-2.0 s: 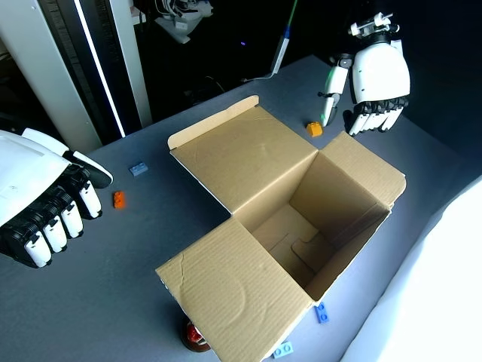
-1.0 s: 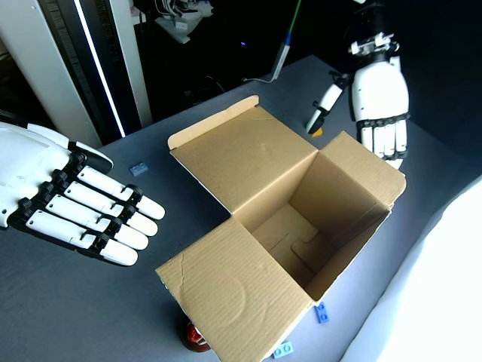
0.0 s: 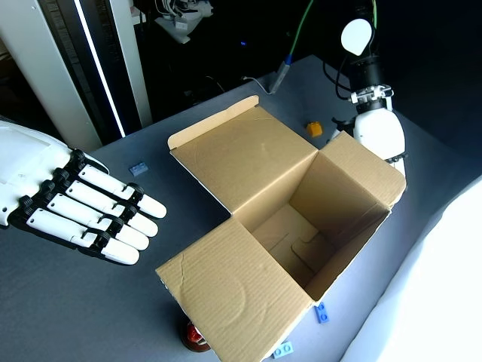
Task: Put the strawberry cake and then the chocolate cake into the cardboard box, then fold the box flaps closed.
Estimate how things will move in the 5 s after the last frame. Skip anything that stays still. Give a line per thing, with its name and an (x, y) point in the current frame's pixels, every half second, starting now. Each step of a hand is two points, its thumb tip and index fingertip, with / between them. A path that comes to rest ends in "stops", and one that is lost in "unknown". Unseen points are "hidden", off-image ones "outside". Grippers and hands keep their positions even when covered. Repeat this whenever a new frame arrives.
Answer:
strawberry cake: hidden hidden hidden hidden hidden hidden hidden (395, 148) (415, 138) (417, 128) (391, 124)
left robot hand: (108, 172)/(165, 213) (109, 171)/(165, 213) (110, 170)/(165, 213) (110, 169)/(165, 212) (110, 168)/(165, 211) (111, 166)/(166, 208) (112, 165)/(167, 206) stops
right robot hand: (323, 157)/(366, 188) (325, 162)/(361, 189) (326, 169)/(354, 189) (328, 170)/(353, 189) (326, 171)/(351, 189) (332, 165)/(358, 186) (351, 152)/(380, 177) (372, 146)/(401, 168) (388, 142)/(419, 160) (388, 134)/(419, 153) (362, 131)/(392, 153)

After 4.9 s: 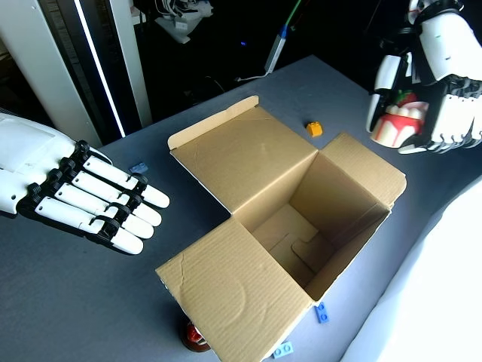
strawberry cake: (399, 123) (361, 130) (336, 148) (315, 167) (310, 183) (304, 199) (296, 223) (289, 249) (282, 270) stops
left robot hand: (111, 164)/(169, 203) (111, 164)/(168, 203) (113, 163)/(169, 202) (114, 162)/(170, 200) (114, 162)/(171, 199) (114, 162)/(172, 197) (99, 194)/(149, 247) (80, 234)/(122, 310) (72, 268)/(108, 360) (104, 275)/(148, 359) (140, 287)/(181, 360)
right robot hand: (369, 130)/(400, 151) (336, 135)/(361, 160) (317, 148)/(335, 178) (305, 162)/(312, 196) (299, 175)/(306, 211) (287, 180)/(310, 234) (301, 169)/(347, 230) (321, 154)/(393, 219) (340, 139)/(432, 206) (355, 126)/(441, 183) (359, 123)/(425, 170)

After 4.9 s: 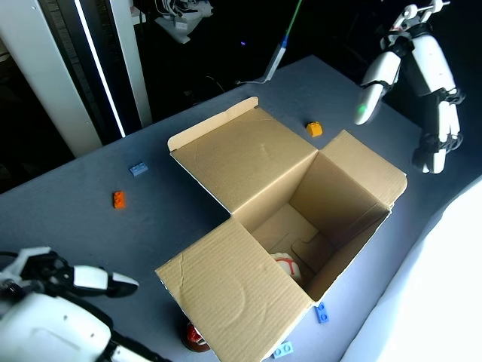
chocolate cake: (198, 333) (198, 333) (198, 332) (199, 331) (198, 327) (194, 321) (158, 325) (114, 338) (143, 312) (184, 286) (205, 273)
left robot hand: (137, 286)/(179, 360) (167, 296)/(201, 360) (181, 297)/(216, 360) (188, 297)/(225, 360) (192, 302)/(215, 348) (190, 303)/(210, 343) (161, 309)/(177, 349) (117, 315)/(139, 360) (140, 287)/(175, 338) (175, 260)/(217, 314) (218, 236)/(261, 280)
right robot hand: (359, 123)/(426, 170) (362, 121)/(415, 164) (358, 124)/(405, 165) (352, 128)/(395, 169) (346, 129)/(390, 169) (344, 130)/(388, 168) (340, 128)/(386, 168) (339, 128)/(386, 167) (341, 127)/(387, 167) (344, 128)/(388, 168) (345, 128)/(389, 169)

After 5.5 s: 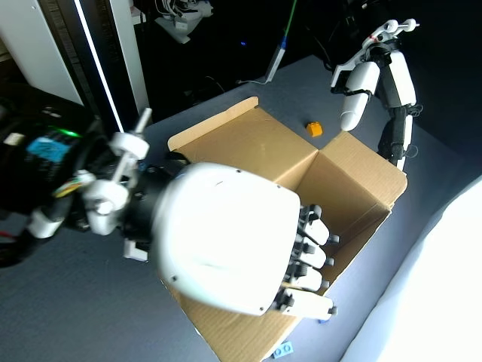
left robot hand: (264, 215)/(305, 238) (286, 207)/(316, 226) (289, 210)/(319, 229) (286, 183)/(364, 230) (286, 177)/(377, 235) (297, 158)/(339, 215) (268, 202)/(301, 273) (239, 245)/(264, 331) (187, 276)/(205, 349) (129, 304)/(140, 357) (97, 307)/(111, 354)
right robot hand: (346, 129)/(389, 170) (347, 127)/(388, 167) (349, 124)/(389, 165) (349, 124)/(389, 164) (349, 116)/(389, 160) (333, 102)/(373, 159) (315, 104)/(350, 162) (297, 106)/(327, 165) (282, 113)/(310, 172) (267, 122)/(294, 180) (258, 128)/(284, 185)

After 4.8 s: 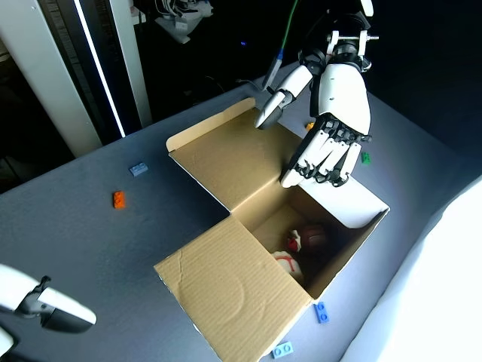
cardboard box: (277, 224) (277, 223) (279, 225) (279, 225) (279, 225) (279, 225) (280, 221) (282, 213) stops
left robot hand: (94, 321)/(102, 360) (100, 285)/(125, 342) (95, 265)/(126, 316) (99, 278)/(126, 330) (111, 290)/(137, 343) (151, 269)/(187, 316) (182, 255)/(232, 310) (221, 233)/(296, 297) (240, 203)/(321, 265) (241, 187)/(327, 251) (233, 192)/(321, 261)
right robot hand: (258, 127)/(284, 185) (258, 130)/(285, 186) (272, 118)/(304, 181) (312, 110)/(347, 168) (340, 109)/(368, 156) (325, 105)/(347, 147) (300, 101)/(314, 142) (287, 101)/(300, 138) (283, 99)/(296, 137) (278, 96)/(292, 134) (273, 93)/(288, 131)

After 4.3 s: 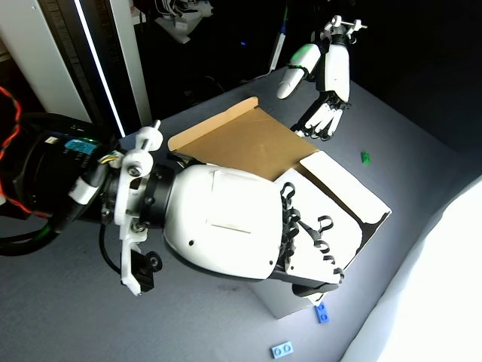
cardboard box: (282, 210) (282, 210) (282, 210) (282, 209) (283, 206) (284, 201) (284, 196) (283, 203) (282, 209) stops
left robot hand: (245, 185)/(329, 247) (236, 190)/(324, 257) (227, 195)/(318, 267) (190, 225)/(265, 301) (126, 277)/(164, 352) (124, 258)/(163, 330) (123, 238)/(161, 308) (123, 231)/(161, 299) (123, 229)/(160, 296) (123, 228)/(161, 295) (124, 225)/(163, 292)
right robot hand: (280, 97)/(293, 136) (275, 94)/(290, 133) (270, 91)/(287, 129) (266, 85)/(284, 125) (267, 75)/(284, 120) (282, 71)/(298, 123) (297, 67)/(311, 127) (311, 69)/(321, 133) (313, 91)/(324, 139) (284, 102)/(305, 134) (259, 107)/(285, 132)

